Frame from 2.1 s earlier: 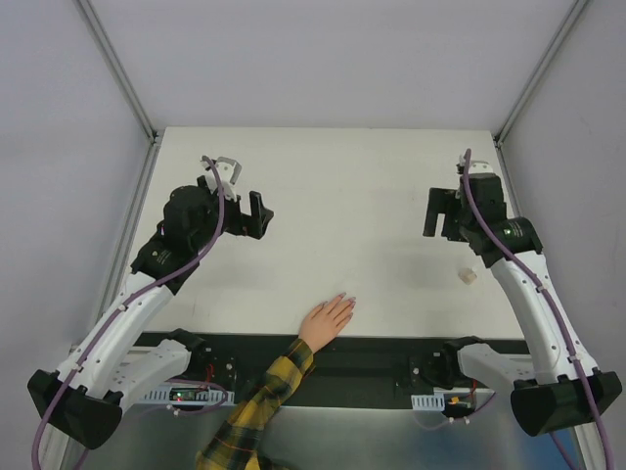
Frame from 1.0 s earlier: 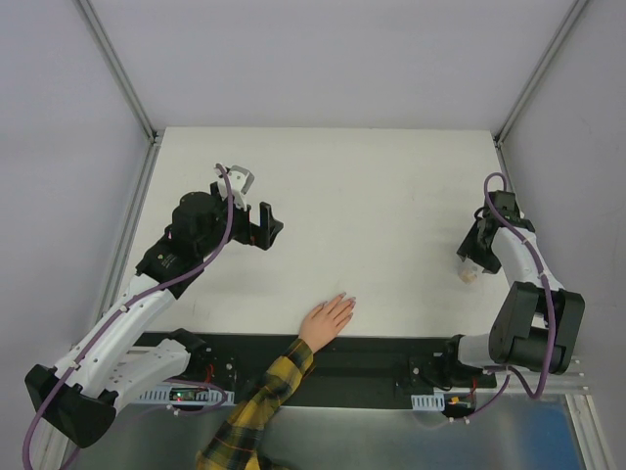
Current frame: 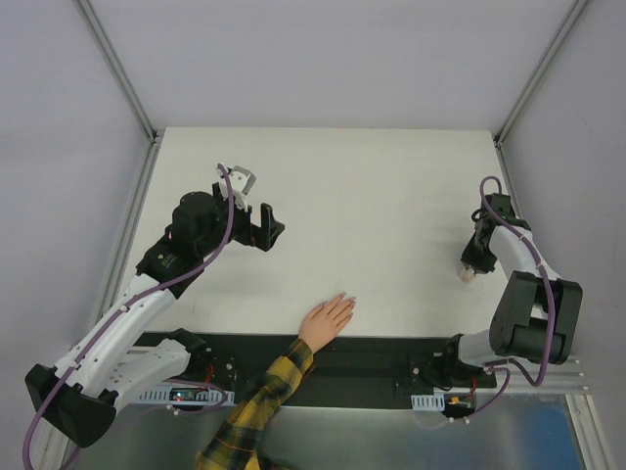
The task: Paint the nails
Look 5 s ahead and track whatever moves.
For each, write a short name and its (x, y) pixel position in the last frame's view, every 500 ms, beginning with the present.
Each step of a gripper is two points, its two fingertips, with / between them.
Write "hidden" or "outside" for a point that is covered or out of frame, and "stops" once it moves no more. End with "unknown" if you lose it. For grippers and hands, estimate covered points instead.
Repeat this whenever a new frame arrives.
nail polish bottle: (469, 274) (422, 238) (375, 251) (344, 258) (321, 263) (311, 265) (308, 261) (306, 257) (300, 242) (292, 230) (302, 257)
robot's left gripper: (255, 210)/(284, 224) (274, 223)/(298, 238) (294, 220)/(311, 241) (294, 231)/(307, 254) (306, 243)/(313, 268) (311, 252)/(315, 274) (313, 264)/(314, 271) (312, 264)/(313, 270) (303, 239)/(306, 243) (297, 234)/(301, 239) (309, 262)/(310, 268)
robot's right gripper: (469, 267)/(474, 270) (423, 232)/(426, 232) (378, 246)/(381, 245) (345, 252)/(347, 251) (319, 258)/(322, 257) (311, 260)/(313, 259) (308, 256)/(311, 255) (305, 254)/(310, 253) (301, 228)/(313, 226) (290, 221)/(293, 221) (295, 251)/(297, 248)

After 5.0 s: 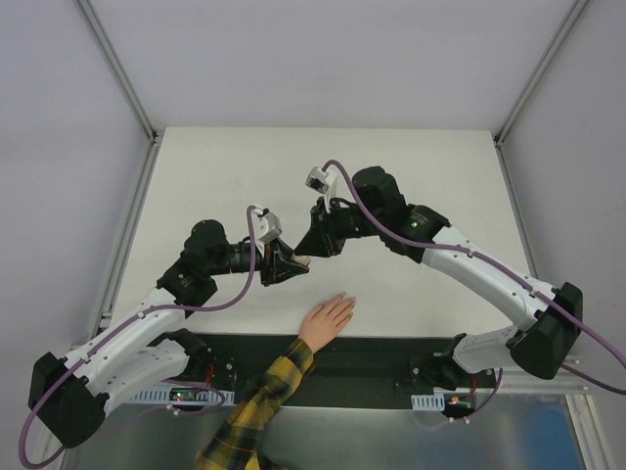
nail polish bottle: (302, 258) (295, 243) (286, 226) (285, 231) (297, 250) (294, 239) (283, 224) (281, 228) (298, 248) (294, 243) (275, 221)
robot's left gripper: (309, 263)/(310, 268) (305, 247)/(307, 252) (290, 226)/(294, 230) (292, 233)/(296, 237) (307, 259)/(308, 264) (300, 242)/(302, 246) (288, 227)/(292, 231) (287, 227)/(291, 232) (311, 263)/(311, 269) (301, 242)/(303, 247) (281, 220)/(285, 224)
robot's right gripper: (295, 251)/(297, 249) (291, 232)/(307, 225) (281, 211)/(295, 210) (283, 220)/(286, 219) (298, 248)/(298, 246) (288, 231)/(305, 221) (277, 204)/(293, 202) (278, 213)/(281, 213) (296, 250)/(296, 248) (286, 219)/(304, 207) (268, 210)/(286, 206)

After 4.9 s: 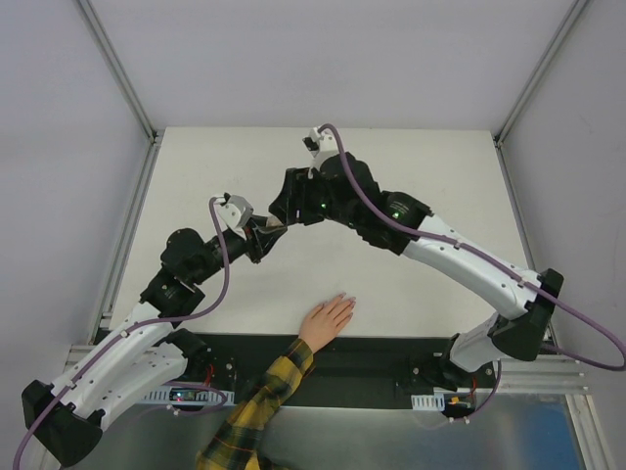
nail polish bottle: (275, 220) (273, 222) (278, 222) (283, 229) (302, 251) (298, 246) (290, 236) (279, 224) (293, 249) (293, 247) (281, 228)
robot's left gripper: (282, 220)/(286, 225) (281, 220)/(285, 224) (285, 223)/(289, 227) (289, 230)/(292, 235) (310, 259)/(310, 265) (305, 249)/(307, 255) (296, 232)/(299, 237) (285, 221)/(288, 224) (308, 257)/(309, 262) (306, 253)/(308, 259) (289, 230)/(293, 235)
robot's right gripper: (271, 206)/(290, 203) (268, 213)/(280, 211) (276, 207)/(286, 205) (281, 213)/(282, 213) (303, 247)/(304, 244) (288, 235)/(290, 232) (279, 216)/(299, 208) (275, 206)/(279, 205) (288, 240)/(288, 238) (280, 246)/(287, 234) (285, 212)/(309, 205)

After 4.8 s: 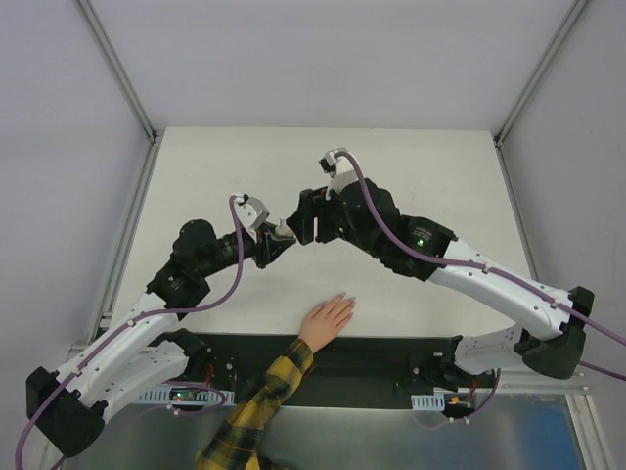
nail polish bottle: (284, 229) (276, 225) (274, 227) (281, 239) (295, 257) (286, 239) (276, 229) (289, 245) (295, 258) (280, 233) (276, 230)
robot's left gripper: (293, 233)/(296, 237) (284, 227)/(288, 231) (283, 228)/(287, 232) (287, 235)/(290, 239) (305, 268)/(304, 273) (296, 241)/(298, 247) (286, 228)/(290, 233) (296, 249)/(298, 254) (302, 264)/(302, 269) (290, 235)/(293, 240) (286, 232)/(290, 237)
robot's right gripper: (288, 220)/(311, 212) (276, 207)/(296, 202) (266, 214)/(284, 209) (274, 218)/(278, 217) (292, 253)/(293, 250) (282, 226)/(306, 211) (271, 217)/(284, 213) (282, 235)/(284, 233) (288, 254)/(291, 245) (275, 221)/(290, 214) (274, 218)/(281, 216)

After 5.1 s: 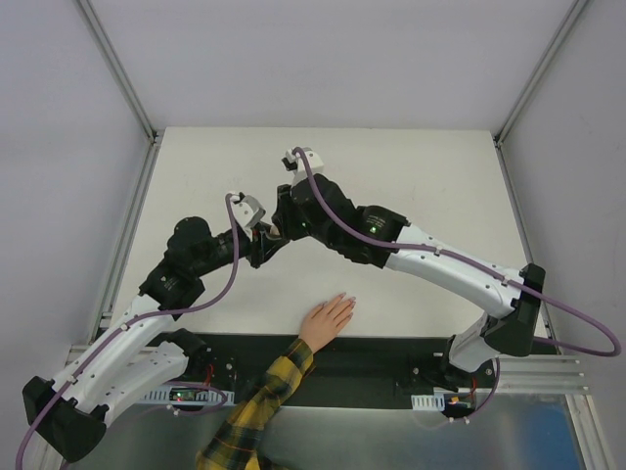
nail polish bottle: (275, 229) (292, 253) (296, 253) (283, 230) (276, 228) (289, 248) (292, 254) (277, 236) (278, 242) (294, 263) (293, 249)
robot's left gripper: (286, 232)/(290, 237) (299, 258)/(300, 263) (306, 265)/(306, 270) (287, 229)/(291, 234) (283, 227)/(287, 231) (302, 262)/(302, 268) (300, 257)/(301, 263) (288, 236)/(291, 241) (285, 235)/(288, 240) (302, 274)/(302, 280) (301, 255)/(302, 260)
robot's right gripper: (274, 216)/(281, 215) (290, 244)/(292, 242) (294, 252)/(296, 246) (279, 211)/(300, 206) (278, 211)/(279, 211) (286, 247)/(287, 245) (285, 247)/(291, 235) (269, 219)/(291, 206) (273, 220)/(274, 219) (288, 262)/(288, 259) (291, 249)/(303, 229)

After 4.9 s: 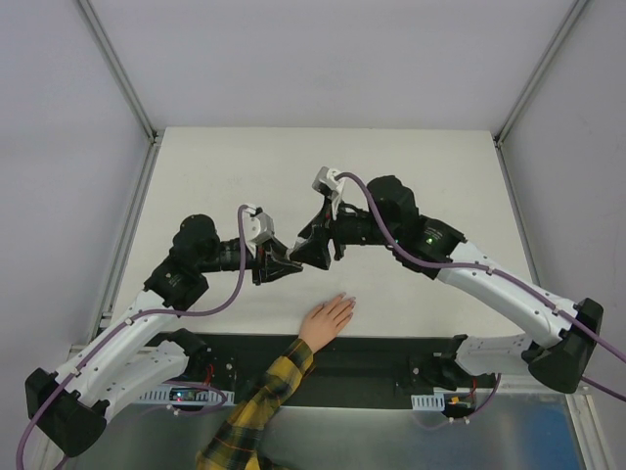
nail polish bottle: (295, 252) (285, 237) (290, 256) (293, 264) (294, 259) (293, 256) (294, 256) (295, 269) (294, 283) stops
robot's left gripper: (302, 260)/(303, 266) (291, 241)/(294, 246) (293, 246)/(295, 252) (301, 270)/(301, 276) (300, 262)/(301, 268) (299, 261)/(300, 267) (301, 259)/(302, 265) (303, 274)/(303, 280) (302, 289)/(300, 296) stops
robot's right gripper: (290, 256)/(298, 237) (282, 222)/(300, 210) (277, 234)/(279, 232) (285, 263)/(286, 253) (290, 246)/(298, 237) (293, 246)/(294, 245) (295, 246)/(297, 244) (290, 263)/(291, 259) (294, 278)/(294, 274) (295, 276)/(295, 272) (296, 273)/(296, 269)

